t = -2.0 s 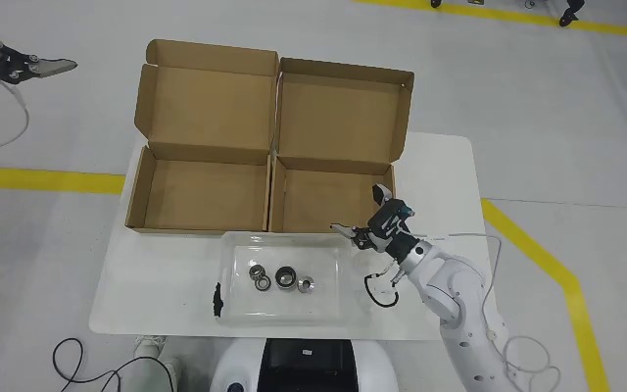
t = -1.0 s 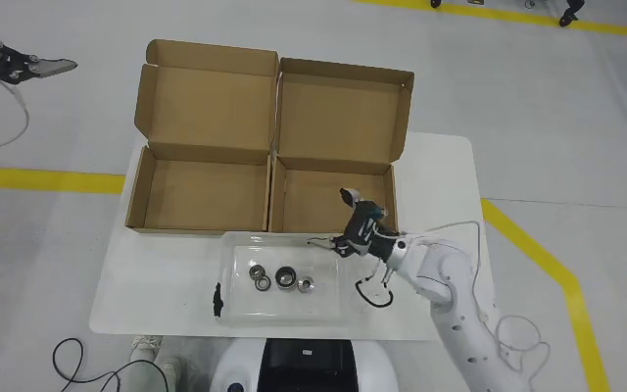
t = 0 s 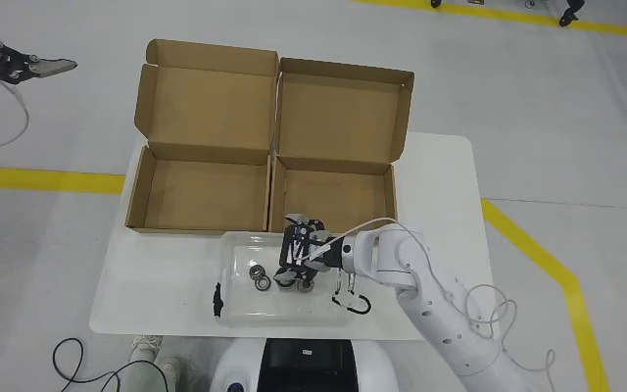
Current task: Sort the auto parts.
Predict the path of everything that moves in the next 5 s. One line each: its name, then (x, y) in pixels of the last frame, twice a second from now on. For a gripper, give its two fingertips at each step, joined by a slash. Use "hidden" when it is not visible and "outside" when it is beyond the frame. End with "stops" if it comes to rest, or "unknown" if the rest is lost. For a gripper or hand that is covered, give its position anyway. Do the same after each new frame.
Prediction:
large dark metal sleeve: (285, 277) hidden hidden hidden hidden hidden (265, 256) (253, 228) (255, 200) (265, 185) (275, 170)
robot's right gripper: (278, 284)/(289, 218) (277, 302)/(283, 234) (288, 307)/(296, 247) (284, 311)/(290, 256) (282, 302)/(286, 262) (278, 287)/(281, 266) (259, 278)/(263, 255) (246, 251)/(251, 222) (240, 211)/(247, 177) (242, 190)/(252, 148) (266, 194)/(275, 160)

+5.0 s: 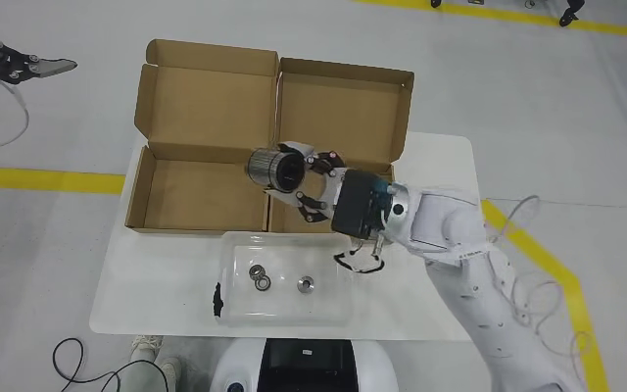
large dark metal sleeve: (275, 170) (306, 185) (309, 196) hidden hidden hidden (295, 200) stops
robot's right gripper: (266, 194)/(275, 160) (294, 201)/(305, 179) (299, 208)/(310, 190) (303, 199)/(314, 184) (299, 203)/(309, 189) (294, 204)/(308, 186) (299, 196)/(310, 180) (302, 191)/(307, 184) (279, 232)/(285, 213) (292, 287)/(298, 260) (305, 304)/(311, 272)

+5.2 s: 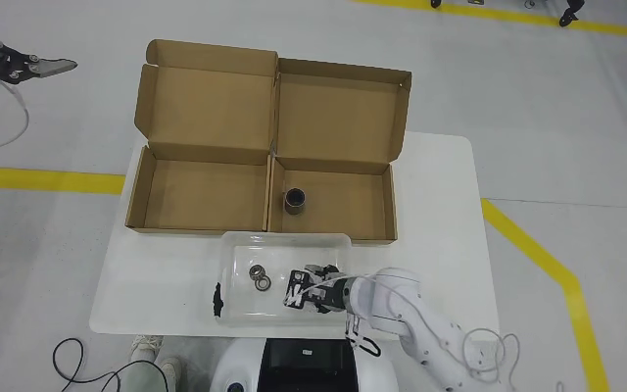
small silver metal cylinder: hidden hidden hidden hidden hidden (261, 229) (243, 191) (242, 159) (249, 141) (249, 141) (261, 136)
robot's right gripper: (304, 305)/(311, 271) (302, 309)/(310, 269) (302, 302)/(308, 271) (300, 289)/(301, 281) (276, 271)/(279, 262) (254, 243)/(256, 233) (239, 206)/(241, 194) (234, 167)/(237, 151) (243, 160)/(246, 143) stops

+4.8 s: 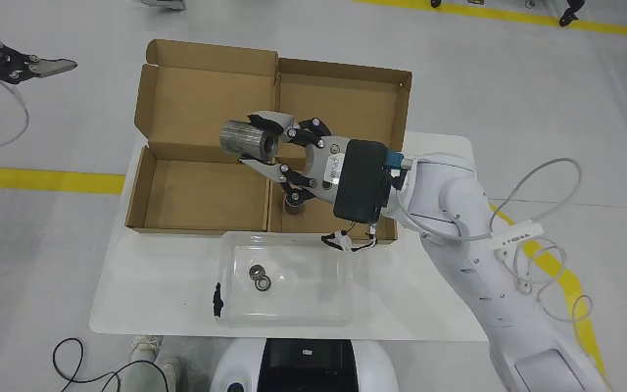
small silver metal cylinder: (249, 141) (279, 128) (310, 151) (322, 180) (330, 204) (323, 204) (322, 203) hidden (322, 203) stops
robot's right gripper: (243, 160)/(246, 143) (271, 143)/(276, 130) (301, 160)/(306, 151) (323, 190)/(327, 184) (325, 209)/(328, 203) (319, 209)/(323, 203) (308, 216)/(328, 185) (280, 218)/(300, 176) (260, 265)/(275, 212) (258, 275)/(275, 213) (256, 281)/(270, 224)

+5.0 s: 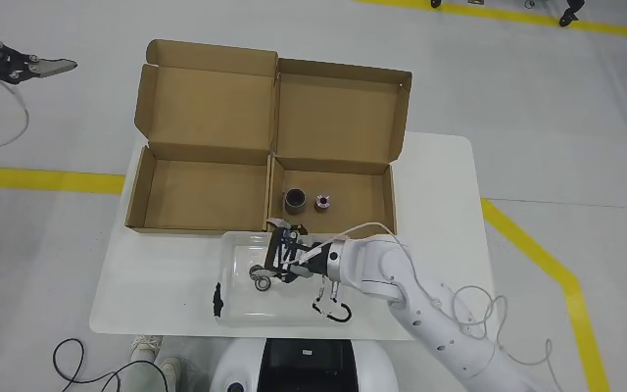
tapered roller bearing: (257, 272) hidden hidden hidden hidden (260, 258) (247, 240) (234, 222) (234, 201) (242, 177) (239, 168)
robot's right gripper: (256, 281)/(270, 224) (249, 307)/(261, 259) (250, 295)/(265, 253) (248, 279)/(253, 266) (247, 267)/(248, 262) (257, 268)/(260, 263) (255, 256)/(257, 250) (237, 234)/(239, 226) (225, 215)/(227, 206) (241, 190)/(243, 179) (232, 176)/(234, 164)

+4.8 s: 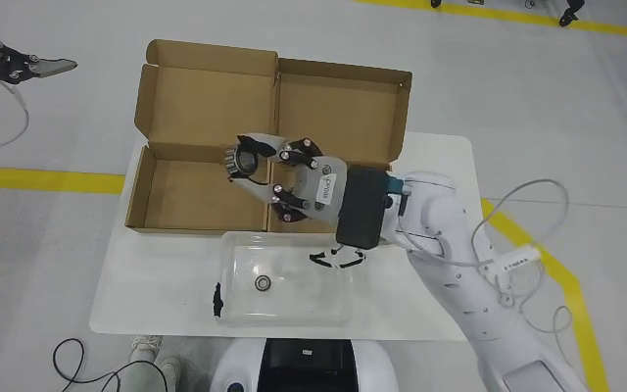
tapered roller bearing: (241, 162) (235, 177) (247, 202) (246, 209) hidden hidden hidden hidden hidden (238, 201) (238, 201)
robot's right gripper: (233, 179)/(236, 168) (227, 192)/(229, 181) (244, 222)/(246, 215) (241, 215)/(243, 210) (222, 212)/(224, 207) (217, 202)/(219, 197) (216, 203)/(226, 180) (188, 212)/(194, 185) (186, 232)/(193, 202) (228, 266)/(234, 233) (257, 289)/(262, 256)

